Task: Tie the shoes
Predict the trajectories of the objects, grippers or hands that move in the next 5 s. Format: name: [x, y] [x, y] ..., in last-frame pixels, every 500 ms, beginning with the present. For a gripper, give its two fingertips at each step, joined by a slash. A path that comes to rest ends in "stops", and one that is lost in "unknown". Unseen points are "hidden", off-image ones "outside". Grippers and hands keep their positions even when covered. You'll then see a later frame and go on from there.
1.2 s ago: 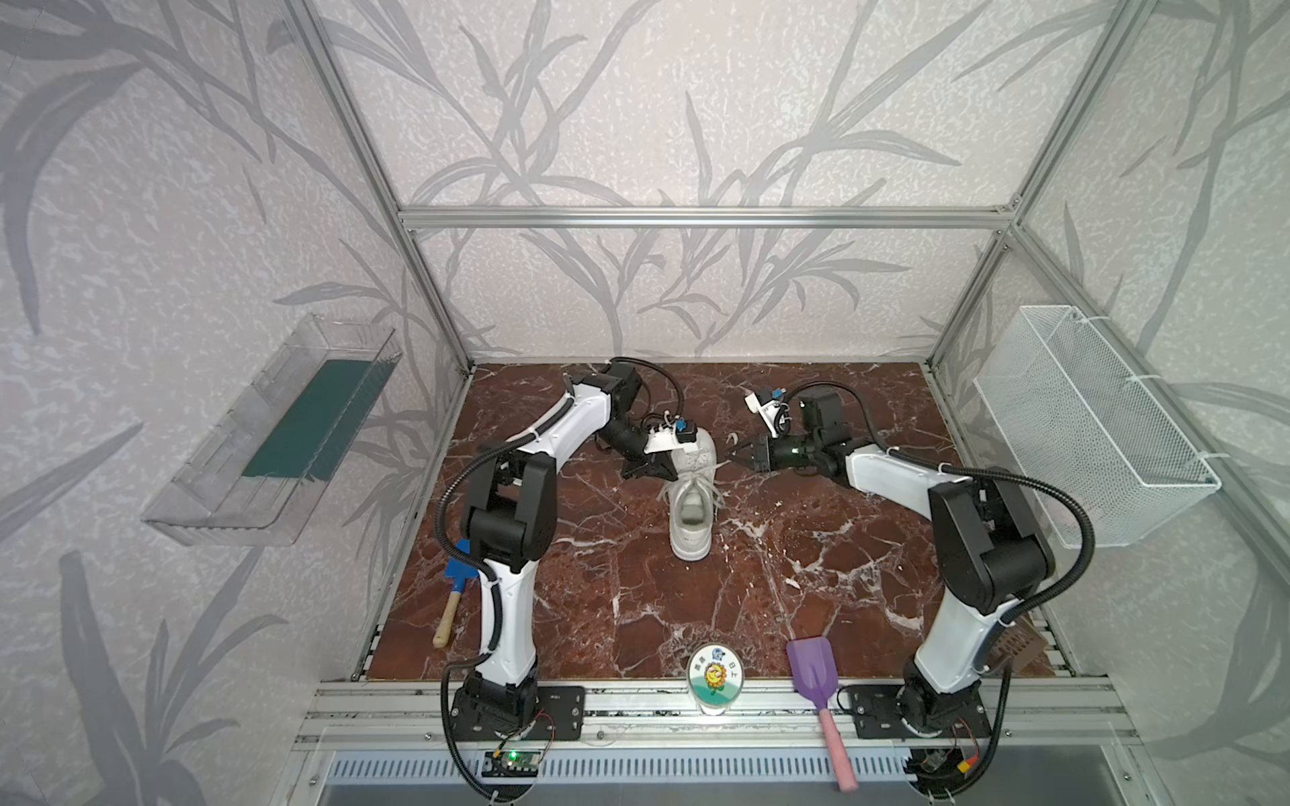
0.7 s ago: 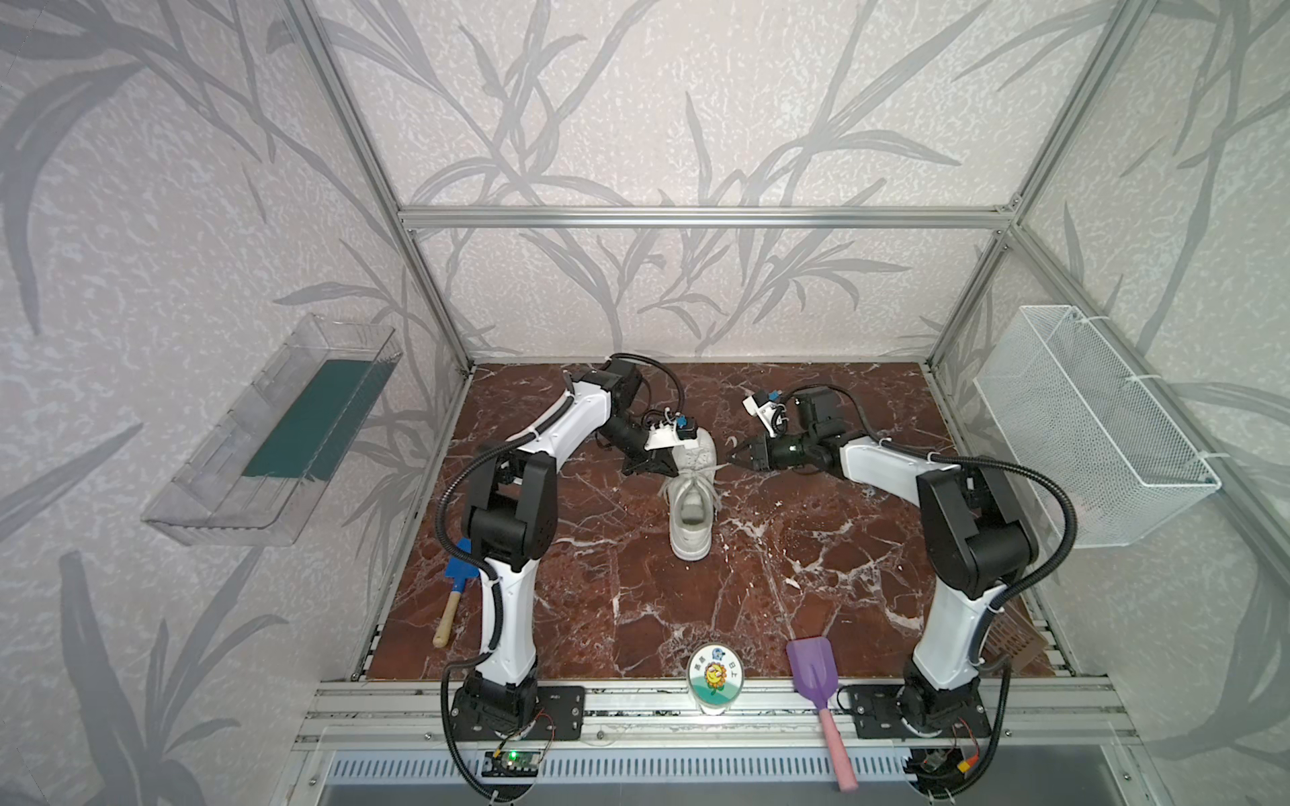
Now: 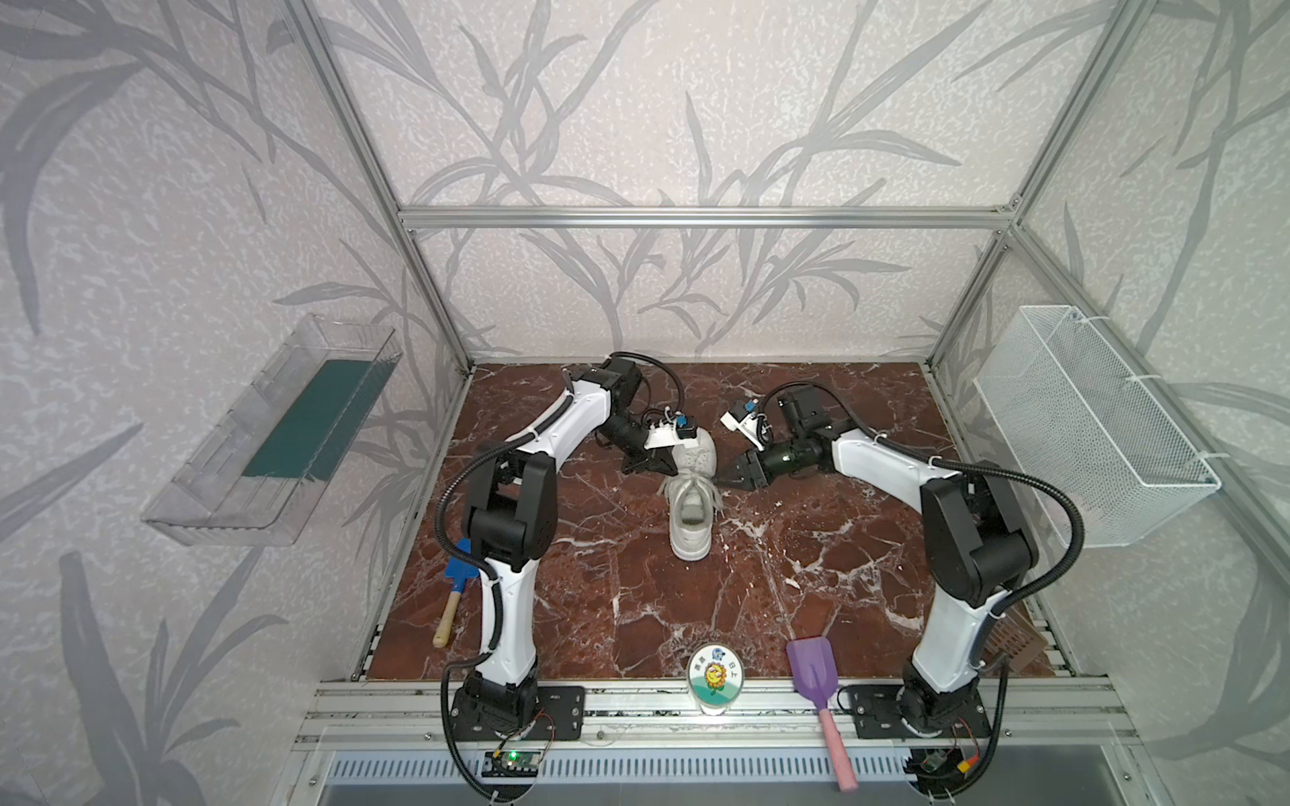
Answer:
left gripper: [673, 476]/[677, 472] [673, 476]/[677, 472] [673, 476]/[677, 472] [673, 476]/[677, 472] [673, 476]/[677, 472] [673, 476]/[677, 472] [665, 492]/[671, 484] [620, 487]/[650, 464] [601, 498]/[615, 459] [590, 507]/[596, 474] [579, 516]/[578, 489]
right gripper: [718, 484]/[716, 478] [703, 486]/[701, 480] [701, 482]/[699, 476] [703, 480]/[701, 476] [706, 484]/[703, 480] [709, 486]/[707, 482] [734, 500]/[707, 488] [782, 504]/[752, 482] [824, 512]/[812, 476] [826, 511]/[818, 477] [828, 510]/[823, 479]

